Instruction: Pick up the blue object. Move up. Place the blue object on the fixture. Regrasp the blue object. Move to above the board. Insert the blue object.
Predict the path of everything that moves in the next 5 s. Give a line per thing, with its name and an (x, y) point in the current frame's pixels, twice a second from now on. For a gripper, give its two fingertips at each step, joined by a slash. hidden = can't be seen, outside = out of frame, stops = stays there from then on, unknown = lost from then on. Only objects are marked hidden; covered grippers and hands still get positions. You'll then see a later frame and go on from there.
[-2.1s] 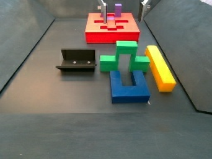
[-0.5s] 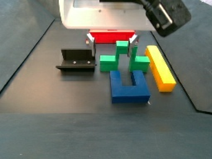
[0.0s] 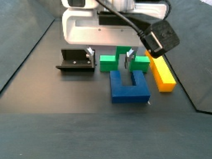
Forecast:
blue U-shaped block: (130, 87) (130, 87) (130, 87) (130, 87) (130, 87) (130, 87) (131, 87) (134, 88) (135, 83) (133, 73) (115, 60)
gripper: (94, 65)/(123, 66) (95, 69)/(123, 70) (97, 72)/(124, 73) (100, 76)/(126, 76) (101, 77)/(127, 77) (109, 78)/(120, 78) (109, 78)/(120, 78) (112, 79)/(123, 79) (111, 76)/(123, 76) (110, 65)/(123, 66) (91, 47)/(106, 48)

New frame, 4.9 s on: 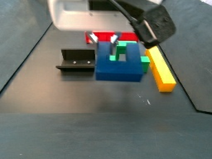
blue U-shaped block: (119, 62) (100, 49) (83, 43) (72, 39) (68, 41) (67, 43) (67, 44) (68, 49) (70, 50) (72, 52) (77, 53)
gripper: (96, 51)/(110, 52) (79, 34)/(94, 36) (64, 26)/(79, 30) (54, 22)/(69, 25) (50, 25)/(64, 28) (49, 25)/(62, 29) (51, 28)/(63, 30) (52, 33)/(63, 36) (53, 37)/(64, 39) (56, 39)/(67, 40) (61, 41)/(72, 42)

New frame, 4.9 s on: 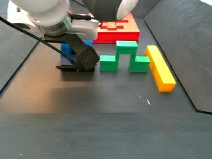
gripper: (60, 41)/(71, 42) (52, 38)/(76, 40) (40, 18)/(69, 21) (33, 6)/(64, 9) outside outside outside outside outside (34, 0)/(61, 3) (41, 9)/(67, 12)

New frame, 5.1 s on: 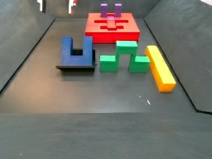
blue U-shaped block: (77, 51) (77, 51) (77, 51) (77, 51) (77, 51) (77, 51) (77, 51) (76, 51) (75, 51) (72, 51) (72, 49)
gripper: (43, 11)/(68, 14) (47, 18)/(73, 21) (51, 28)/(76, 30) (53, 34)/(77, 35) (51, 40)/(75, 41) (51, 41)/(76, 42) (53, 44)/(77, 44) (59, 44)/(70, 44) (58, 44)/(69, 44) (56, 43)/(67, 43) (55, 41)/(67, 41)

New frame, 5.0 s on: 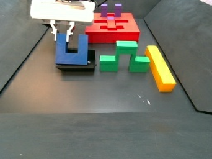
blue U-shaped block: (72, 49) (61, 4) hidden hidden hidden hidden hidden hidden hidden (103, 0) (105, 0)
gripper: (55, 41)/(67, 41) outside outside outside outside outside outside outside outside outside outside

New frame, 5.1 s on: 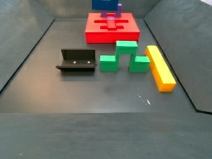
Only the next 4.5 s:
blue U-shaped block: (105, 0) (106, 1) (108, 6) (109, 10) (112, 14) (114, 16) (113, 16) (114, 16) (113, 16) (112, 17)
gripper: outside outside outside (94, 2)/(103, 2) (98, 7)/(107, 7) (99, 10)/(108, 9) (99, 10)/(108, 10) (99, 10)/(108, 10) (99, 10)/(108, 10) (97, 11)/(106, 11)

